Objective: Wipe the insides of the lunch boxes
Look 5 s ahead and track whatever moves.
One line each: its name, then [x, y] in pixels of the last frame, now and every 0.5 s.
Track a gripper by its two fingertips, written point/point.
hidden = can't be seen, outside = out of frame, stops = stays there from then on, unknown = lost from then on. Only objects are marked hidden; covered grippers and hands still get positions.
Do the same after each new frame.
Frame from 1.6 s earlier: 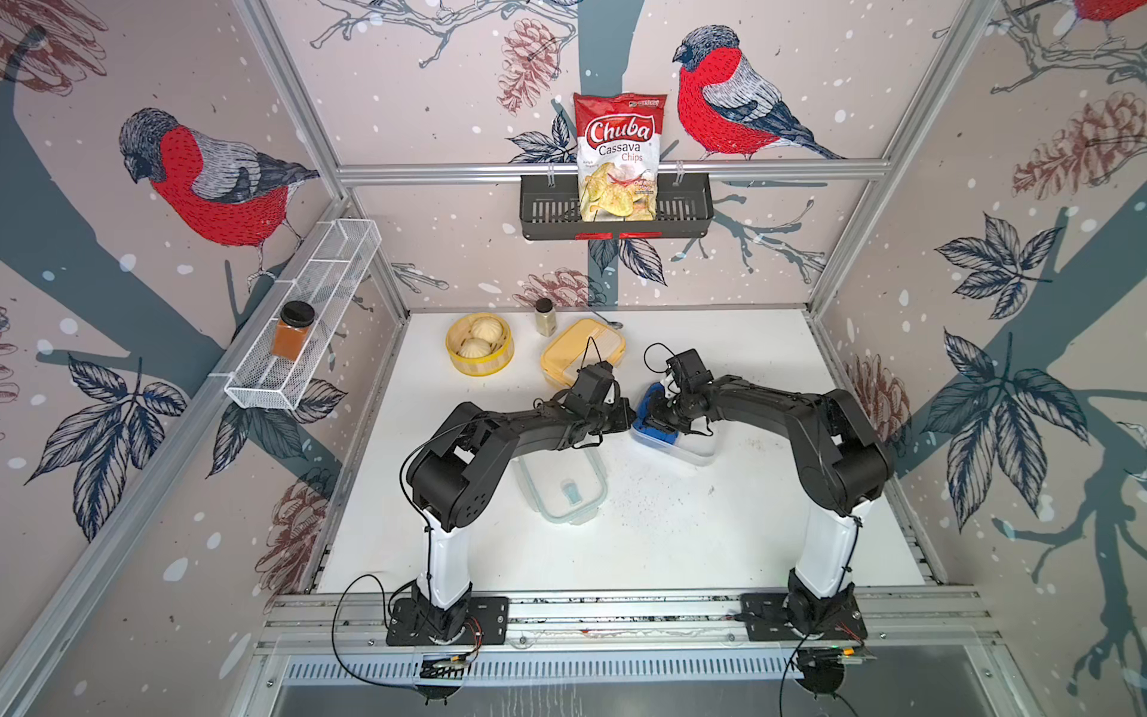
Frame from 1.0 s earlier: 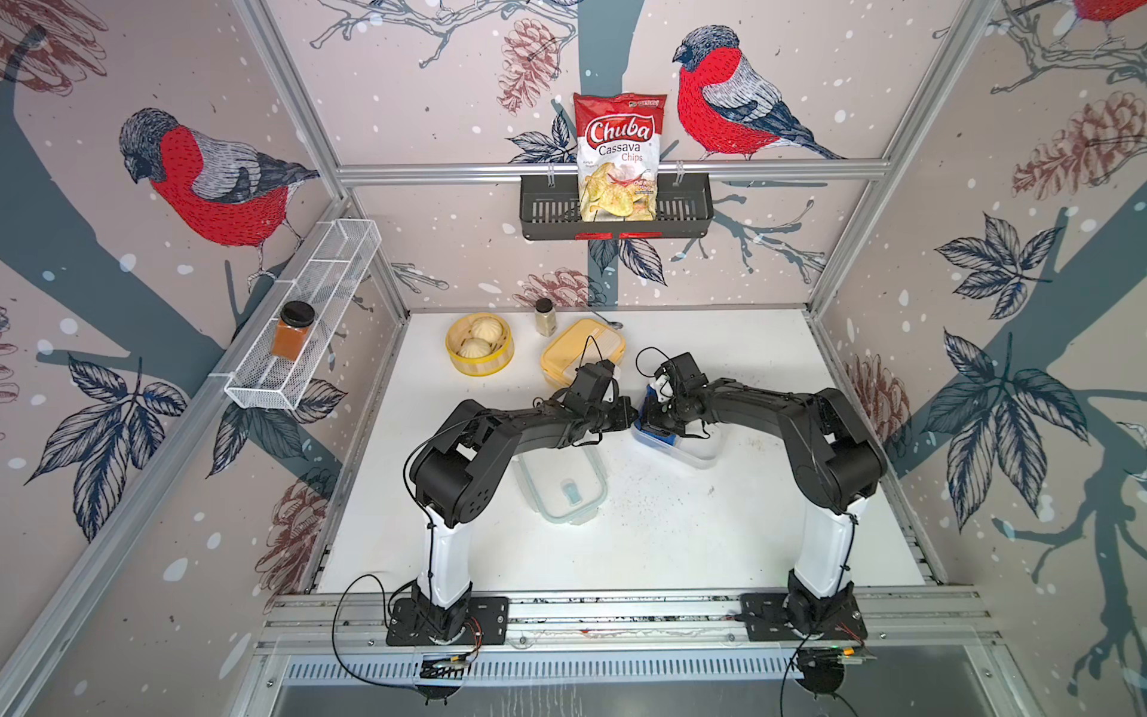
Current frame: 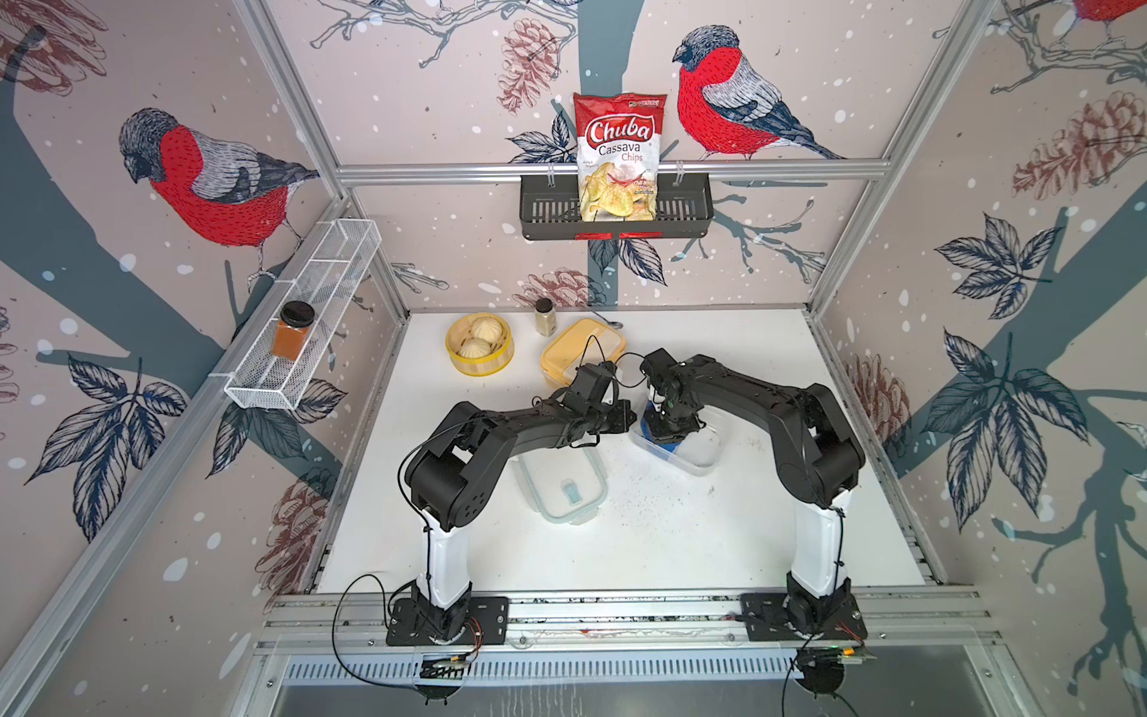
blue cloth: [661, 425] [685, 421] [700, 418] [689, 415] [664, 414] [648, 413] stops
clear lunch box: [676, 439] [698, 434] [713, 429] [703, 425] [679, 424] [665, 427] stops
robot's left gripper: [630, 416]/[632, 416] [628, 415]/[630, 415] [619, 415]/[621, 415] [621, 409]/[622, 409] [617, 413]/[619, 413] [623, 410]/[624, 410] [610, 404]/[614, 404] [615, 407]/[619, 407] [614, 407]/[619, 408] [619, 413]/[629, 414] [626, 413]/[628, 413]
robot's right gripper: [663, 443]/[665, 443] [674, 432]/[676, 432] [708, 407]/[709, 406] [693, 419]/[694, 418] [652, 425]/[654, 424] [641, 427]/[643, 427] [644, 425]/[645, 425] [641, 421]/[643, 421] stops

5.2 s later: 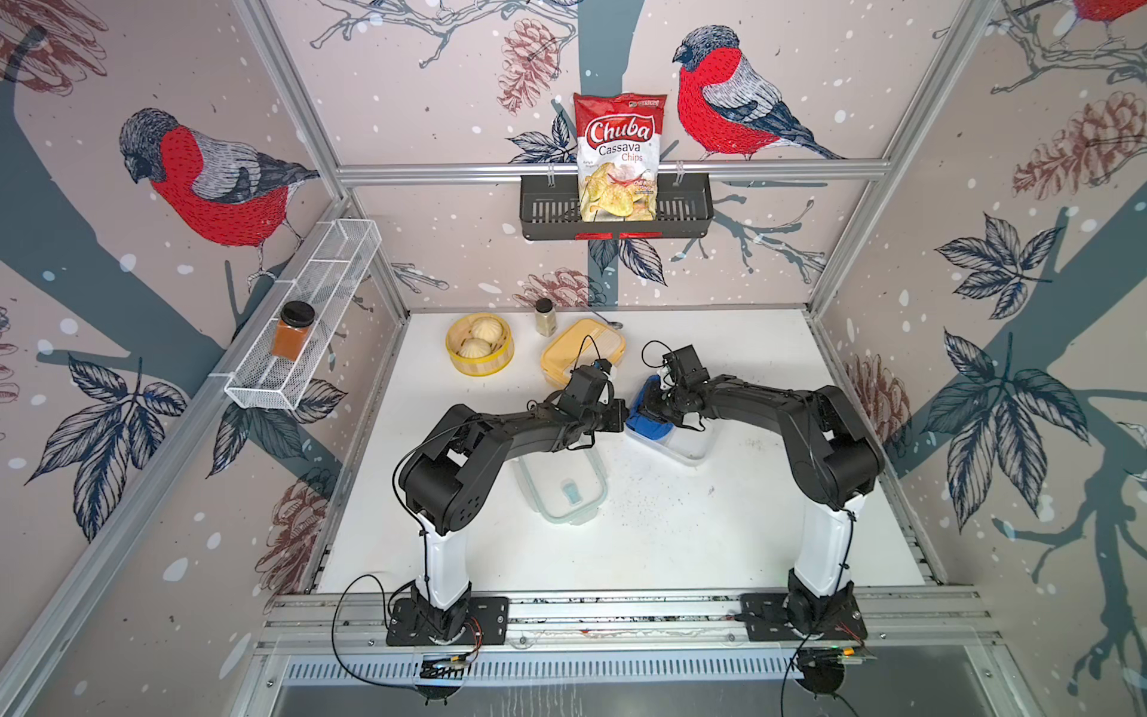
robot's left gripper: [625, 413]/[627, 413] [617, 409]/[619, 409] [613, 407]/[615, 407] [615, 406]/[617, 406] [624, 409]/[626, 409] [628, 409]/[630, 409] [626, 401]/[628, 401] [611, 387]/[628, 388] [615, 412]/[645, 414] [633, 448]/[657, 448] [636, 450]/[660, 450]
robot's right gripper: [639, 408]/[640, 409] [619, 406]/[620, 406] [613, 413]/[614, 413] [614, 414]/[615, 414] [638, 391]/[639, 392] [660, 397]/[662, 397] [661, 412]/[663, 411] [642, 412]/[644, 412] [640, 402]/[641, 403] [635, 397]/[640, 401] [640, 381]/[642, 382]

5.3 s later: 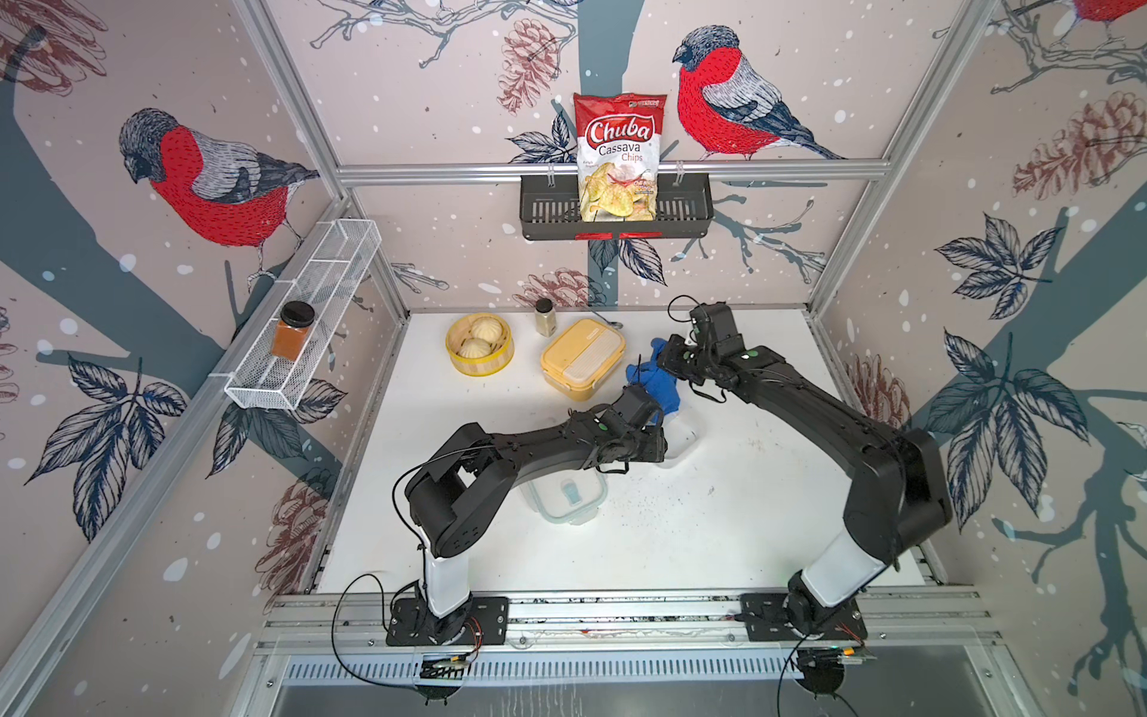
blue cloth: [652, 378] [701, 371] [737, 398] [706, 406] [679, 418] [663, 421] [676, 407] [675, 402] [668, 403] [674, 390] [712, 372]
clear lunch box: [660, 434] [677, 439] [676, 412] [663, 431] [651, 437] [638, 436] [645, 427] [645, 420] [648, 421] [653, 418] [661, 408]
robot's left gripper: [642, 446]/[666, 446] [648, 441]/[657, 442] [644, 408]/[647, 409] [635, 423]/[637, 424] [627, 418]/[629, 420] [615, 414]/[617, 415] [622, 407]/[624, 408] [623, 403]/[625, 404] [621, 401]/[623, 402] [628, 407]/[630, 408] [632, 404]/[634, 404]
robot's right gripper: [658, 356]/[660, 357] [712, 339]/[714, 340] [742, 365]/[744, 366] [709, 370]/[711, 371] [672, 418]/[673, 418] [662, 440]/[663, 440] [684, 418]/[686, 418] [684, 408]/[686, 407] [670, 397]/[672, 397] [662, 382]/[664, 382] [718, 343]/[720, 343]

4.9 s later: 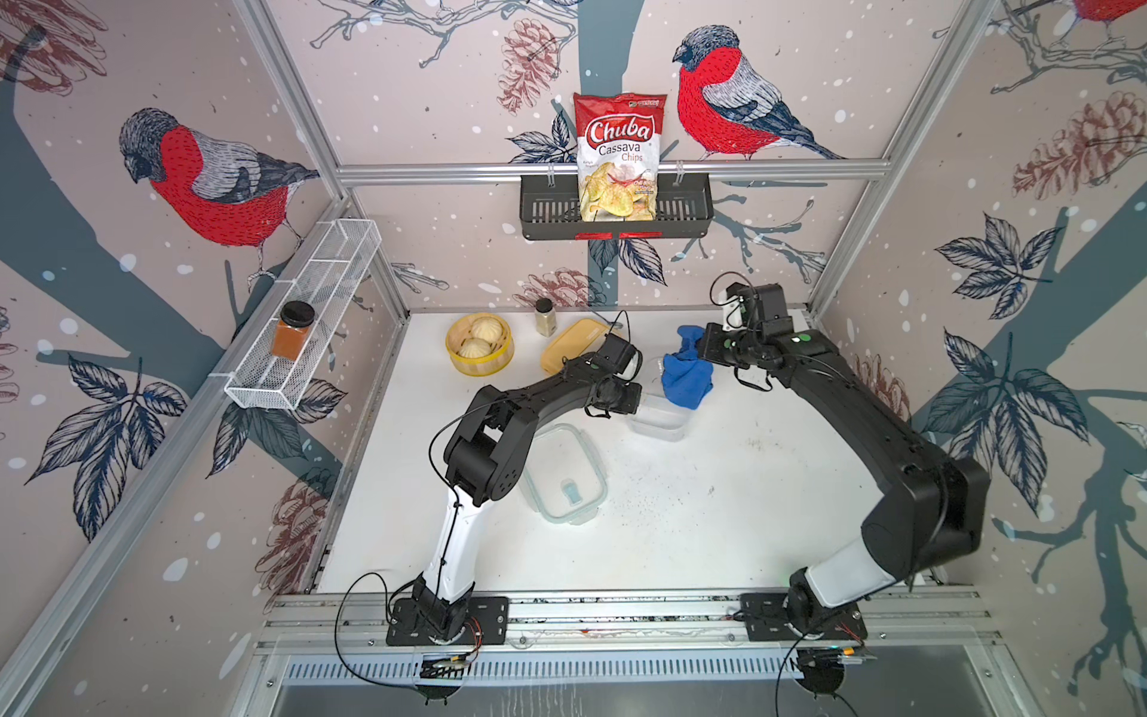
blue cloth: [686, 371] [751, 378] [758, 392] [764, 407] [769, 421] [774, 433] [781, 435] [780, 448] [784, 448] [783, 445] [773, 439]
clear lunch box: [658, 414] [671, 400] [685, 401] [698, 401] stops
robot's left gripper: [630, 404]/[632, 404] [644, 404]/[652, 405] [671, 412]/[680, 412] [635, 369]/[677, 375] [557, 346]/[597, 348] [555, 351]/[595, 353] [553, 354]/[593, 356] [553, 354]/[591, 355] [552, 354]/[589, 354] [591, 367]/[626, 374] [695, 402]/[725, 425]
robot's right gripper: [696, 344]/[698, 344] [766, 359]/[768, 360] [788, 416]/[790, 417] [762, 403]/[790, 422] [761, 404]/[782, 421] [798, 410]/[815, 427] [777, 390]/[811, 422] [769, 435]/[804, 468] [783, 420]/[819, 455] [782, 406]/[818, 440] [774, 401]/[807, 435]

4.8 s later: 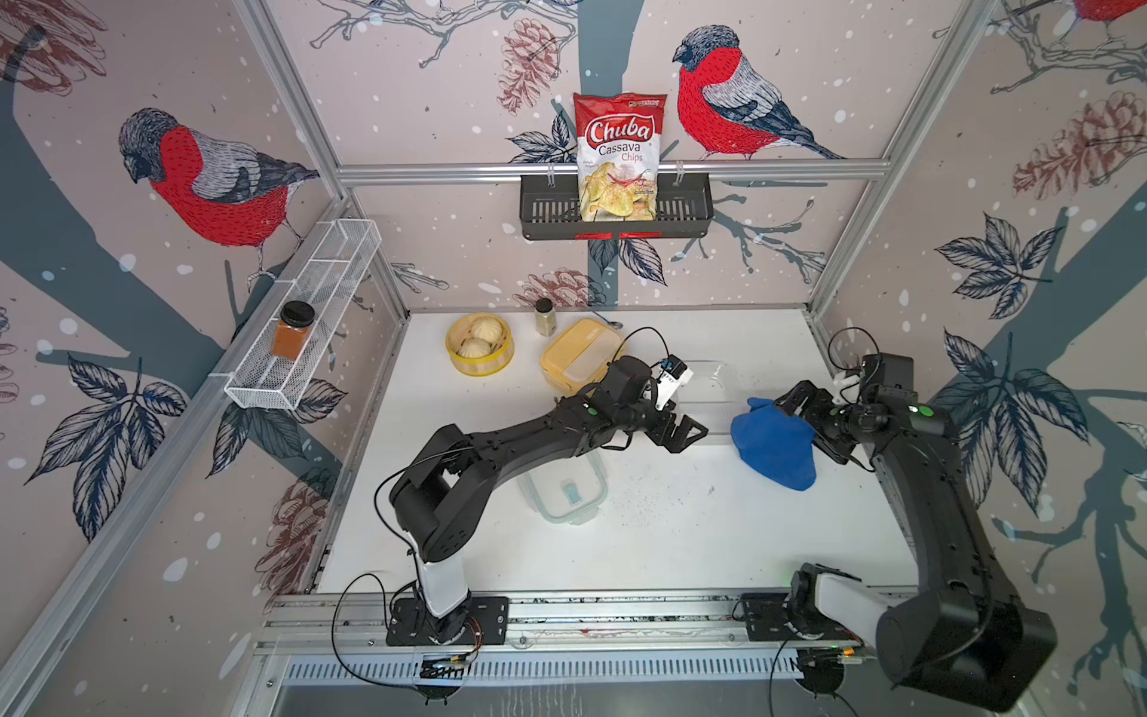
blue cloth: [774, 441] [771, 436] [761, 436] [750, 439] [744, 441] stops
robot's left gripper: [675, 405]/[704, 429] [730, 397]/[758, 421] [756, 405]/[757, 406] [740, 406]/[741, 406] [710, 369]/[746, 392] [581, 310]/[619, 316] [552, 338]/[585, 339] [552, 342]/[583, 340] [554, 342]/[585, 340] [554, 344]/[586, 343] [539, 355]/[575, 348]
robot's right gripper: [776, 403]/[810, 437] [772, 398]/[803, 431] [772, 395]/[802, 429] [798, 375]/[825, 411] [770, 362]/[800, 392] [643, 368]/[666, 382] [620, 359]/[640, 371] [616, 335]/[633, 346] [618, 352]/[630, 360] [639, 341]/[653, 352] [618, 325]/[633, 335]

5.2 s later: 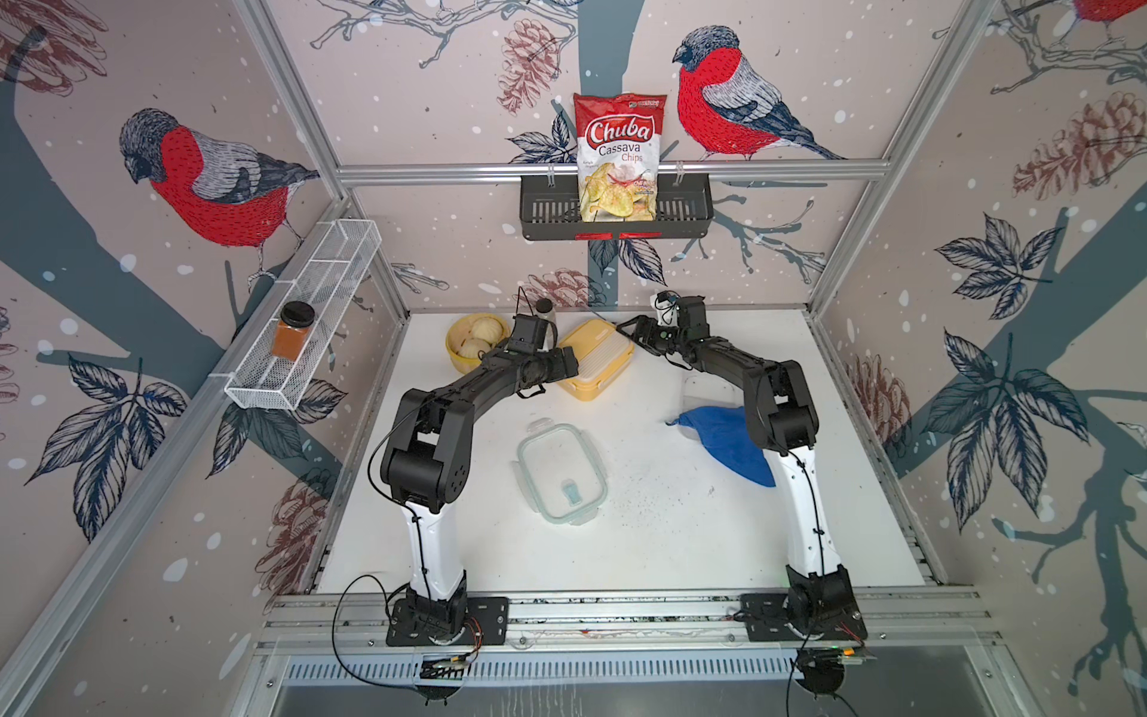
small black-capped spice jar: [545, 317] [545, 317] [545, 317] [545, 317] [545, 317] [545, 317] [545, 317] [545, 317] [543, 317] [532, 315] [522, 312]
robot's left gripper: [542, 372]/[576, 363] [557, 366]/[587, 358] [558, 357]/[588, 352] [551, 374]/[580, 364] [570, 375]/[588, 362] [578, 370]/[584, 362] [580, 365]/[584, 361] [577, 364]/[582, 360] [578, 371]/[582, 366] [577, 395]/[578, 393] [579, 378]/[582, 375]
robot's right gripper: [616, 327]/[630, 337] [618, 344]/[630, 351] [616, 377]/[629, 387] [643, 337]/[658, 348] [628, 338]/[647, 344] [625, 338]/[642, 343] [628, 335]/[645, 340] [625, 352]/[641, 357] [650, 324]/[665, 333] [633, 323]/[647, 332] [624, 332]/[637, 341]

